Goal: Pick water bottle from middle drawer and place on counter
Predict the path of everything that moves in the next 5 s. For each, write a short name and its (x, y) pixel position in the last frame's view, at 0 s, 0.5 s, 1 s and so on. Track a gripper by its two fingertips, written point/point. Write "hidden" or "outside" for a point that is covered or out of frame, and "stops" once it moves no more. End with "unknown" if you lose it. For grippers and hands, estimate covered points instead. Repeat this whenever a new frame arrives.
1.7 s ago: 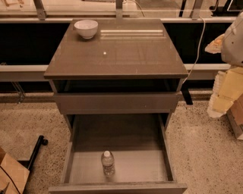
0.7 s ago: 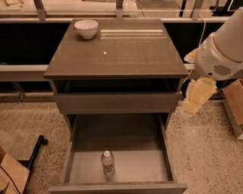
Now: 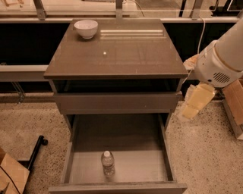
robot gripper with yellow fingers: (181, 119)/(184, 64) (166, 132)/(170, 83) (159, 137)/(164, 89) (152, 140)/(159, 93) (142, 146)/(151, 102) (135, 149)/(146, 106) (134, 149)/(144, 105) (128, 157)/(136, 115) (122, 167)/(129, 127) (117, 174)/(125, 135) (114, 174)/(123, 136)

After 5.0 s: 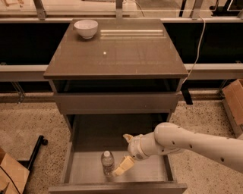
clear plastic water bottle: (108, 164) (108, 164) (108, 164) (107, 163) (108, 159) (114, 147) (127, 119) (136, 97) (138, 91) (139, 83) (140, 70)
robot gripper with yellow fingers: (114, 174)/(123, 136) (109, 175)/(120, 139) (103, 175)/(113, 145) (98, 174)/(106, 151) (99, 165)/(106, 147) (105, 151)/(112, 136) (116, 123)/(125, 106) (124, 101)/(133, 82) (125, 95)/(135, 76) (126, 87)/(136, 68) (128, 73)/(138, 55)

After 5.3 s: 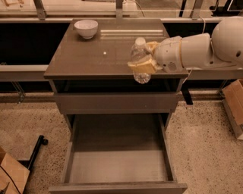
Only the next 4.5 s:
clear plastic water bottle: (141, 61) (140, 51) (139, 40) (140, 33) (142, 32) (145, 34) (147, 38) (147, 40) stops
robot gripper with yellow fingers: (128, 64)/(139, 45) (128, 54)/(139, 36) (127, 43)/(138, 27) (128, 35)/(139, 21) (131, 32)/(142, 20) (134, 33)/(144, 23) (137, 36)/(145, 27) (136, 39)/(145, 28) (134, 42)/(144, 27) (133, 45)/(143, 27)

